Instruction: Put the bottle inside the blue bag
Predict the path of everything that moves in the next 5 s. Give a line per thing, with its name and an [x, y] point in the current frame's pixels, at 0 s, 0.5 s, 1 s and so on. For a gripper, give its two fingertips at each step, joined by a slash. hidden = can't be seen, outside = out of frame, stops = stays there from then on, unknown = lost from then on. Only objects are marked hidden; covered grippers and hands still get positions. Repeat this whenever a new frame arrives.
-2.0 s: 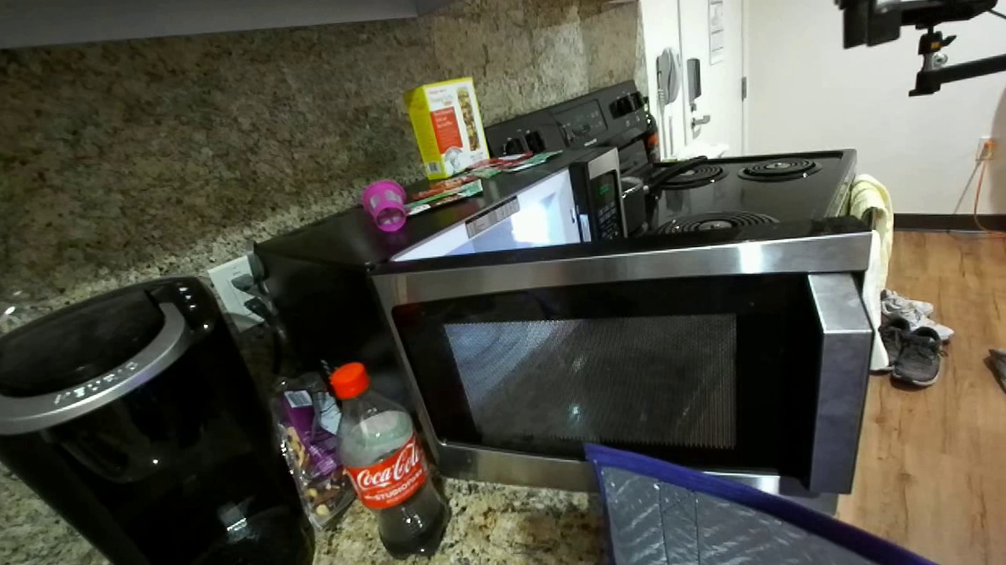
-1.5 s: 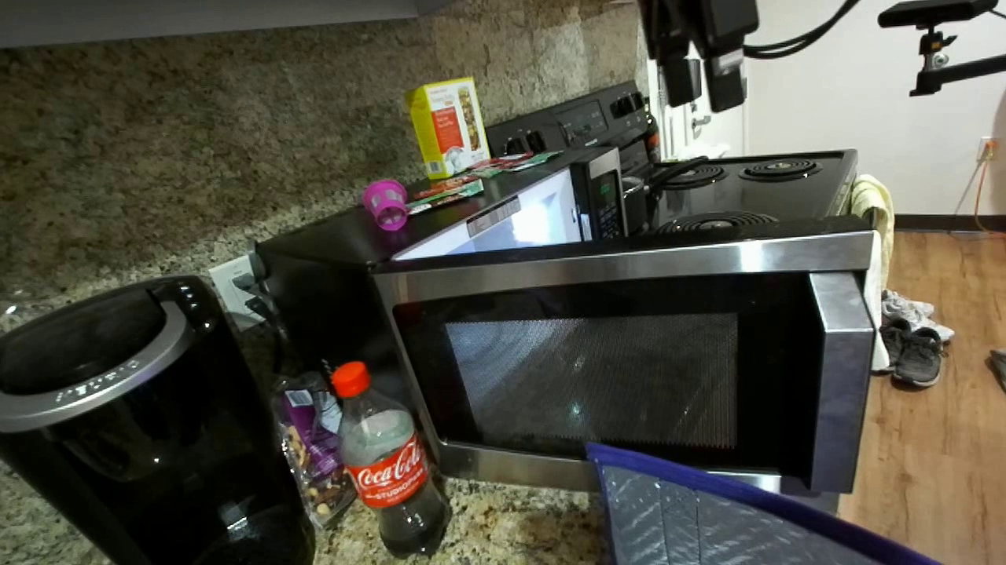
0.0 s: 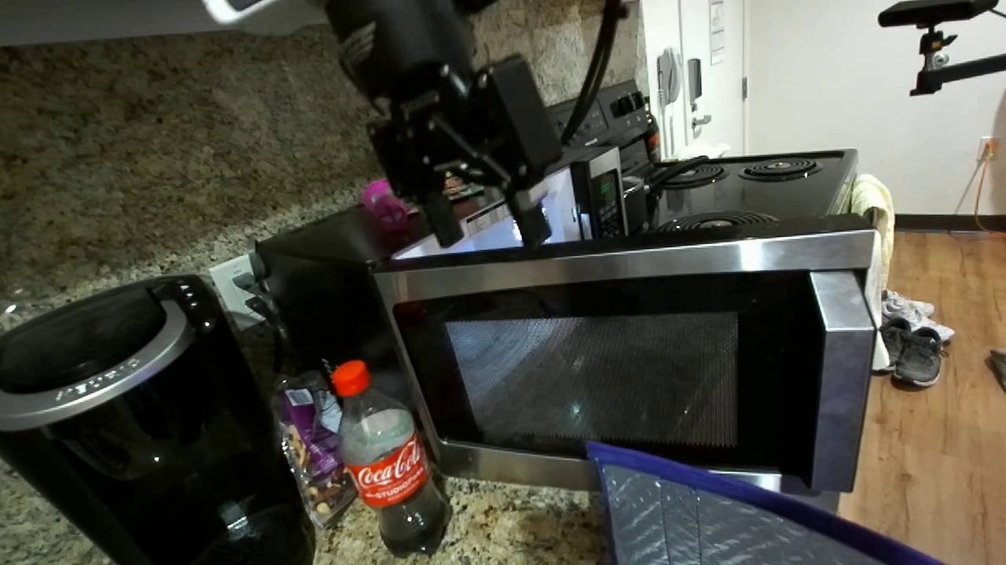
black robot gripper: [451, 243]/[538, 242] [345, 358]/[441, 355] [335, 363]/[423, 361] [327, 401]/[415, 411] [317, 393]/[404, 404] [321, 384]/[408, 395] [320, 386]/[407, 398] [313, 391]/[399, 404] [314, 394]/[397, 406] [315, 396]/[395, 409] [327, 403]/[382, 412]

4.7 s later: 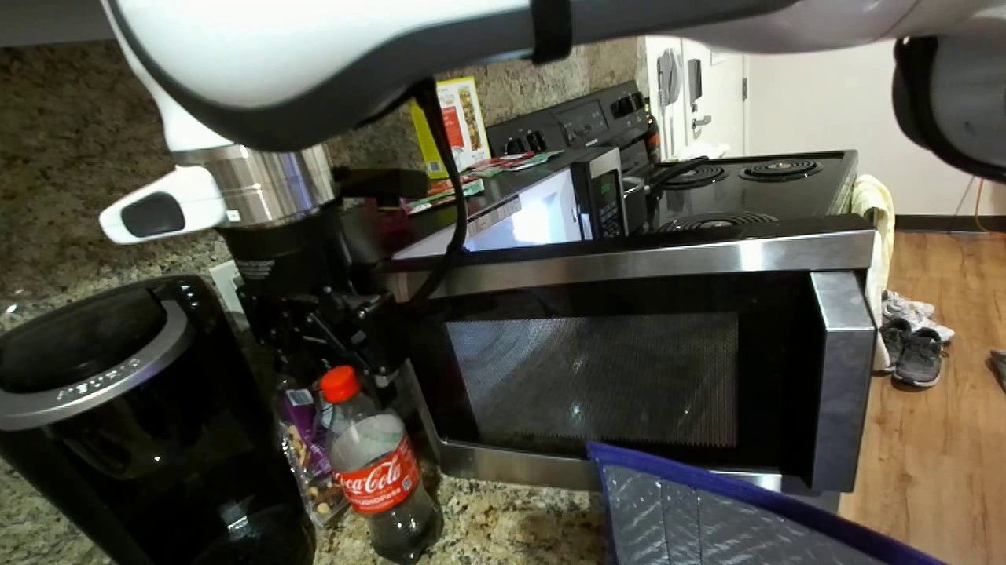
Coca-Cola bottle: [380, 469] [382, 471] [412, 444] [447, 403] [476, 332] [510, 276] [557, 288] [560, 330] [549, 310] [535, 244] [602, 340]
black robot gripper: [316, 397]/[395, 410] [337, 407]/[371, 414] [357, 382]/[395, 383] [372, 321]/[420, 318] [380, 221]/[449, 207] [396, 139]/[482, 115] [434, 137]/[526, 105] [432, 172]/[521, 147] [431, 193]/[519, 173] outside outside

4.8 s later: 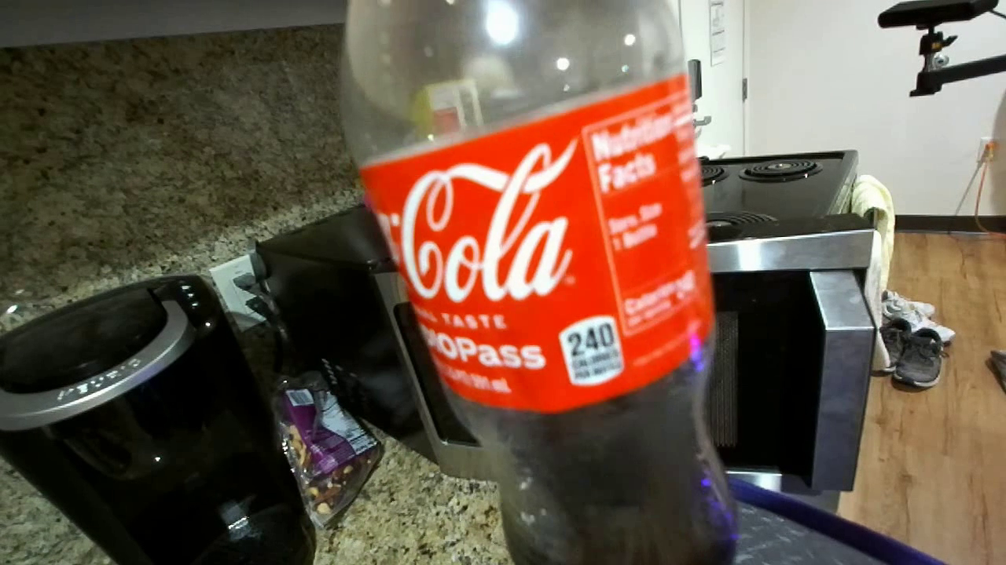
Coca-Cola bottle: [544, 259] [690, 461] [682, 530] [635, 539] [600, 546] [594, 556] [569, 560] hidden hidden hidden hidden
black robot gripper: outside [516, 180]/[588, 177] [532, 302]/[585, 340] [518, 374]/[546, 422] [529, 449]/[525, 522] [555, 490]/[540, 563] [546, 536]/[515, 563] [557, 545]/[483, 563] [552, 426]/[465, 544] [543, 179]/[452, 286] outside

